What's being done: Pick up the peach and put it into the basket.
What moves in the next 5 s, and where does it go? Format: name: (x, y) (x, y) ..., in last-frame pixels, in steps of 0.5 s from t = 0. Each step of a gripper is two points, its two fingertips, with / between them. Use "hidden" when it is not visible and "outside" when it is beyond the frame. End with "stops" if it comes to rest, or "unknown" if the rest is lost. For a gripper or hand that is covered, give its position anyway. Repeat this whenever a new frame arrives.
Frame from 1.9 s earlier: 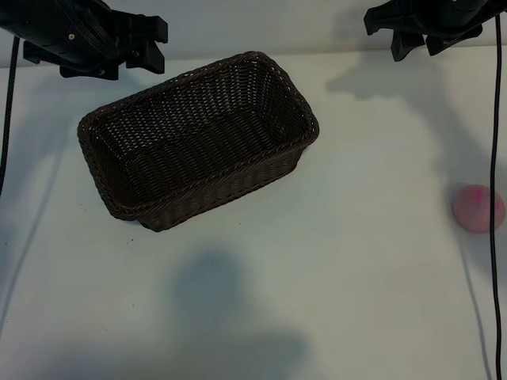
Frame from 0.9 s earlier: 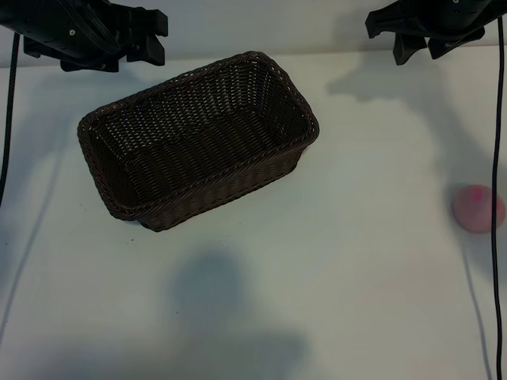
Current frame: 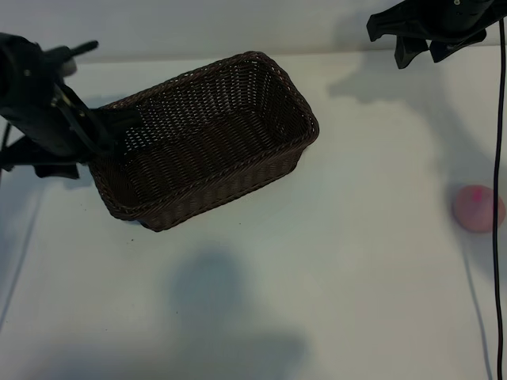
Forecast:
dark brown wicker basket: (199, 140) (199, 140) (215, 137) (236, 147) (245, 135) (252, 138) (260, 141) (266, 143) stops
robot's left gripper: (80, 169)/(119, 156) (107, 186)/(141, 173) (125, 177)/(132, 174) (146, 171)/(151, 169) (153, 148)/(158, 147) (164, 127)/(169, 126) (178, 150)/(183, 149) (172, 149)/(198, 140) (141, 111)/(177, 103) (132, 101)/(168, 94) (130, 96)/(167, 90)
robot's right gripper: (400, 62)/(431, 57) (401, 64)/(432, 58) (402, 67)/(434, 61) (403, 68)/(434, 63) (403, 68)/(434, 63) (403, 68)/(434, 63) (403, 68)/(434, 63) (404, 70)/(435, 64) (404, 70)/(435, 64) (417, 73)/(456, 67) (447, 132)/(486, 128)

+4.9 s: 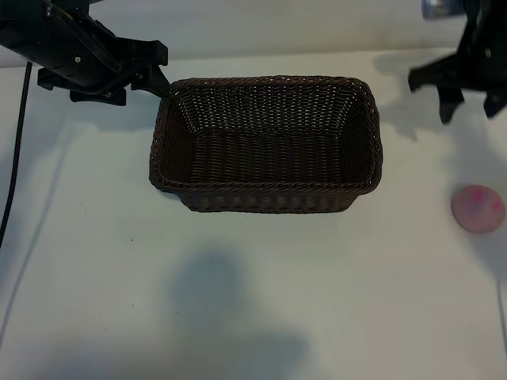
pink peach: (478, 209) (478, 209) (479, 209) (482, 191) (483, 146) (431, 115) (349, 119) (315, 142) (305, 167) (305, 175) (302, 175)
robot's right gripper: (445, 123)/(484, 118) (458, 179)/(496, 176) (460, 200)/(495, 201) (478, 201)/(481, 201) (490, 125)/(494, 125) (434, 103)/(438, 102) (345, 109)/(348, 108) (302, 137)/(304, 136) (296, 154)/(306, 151) (291, 138)/(321, 130) (341, 109)/(372, 100)

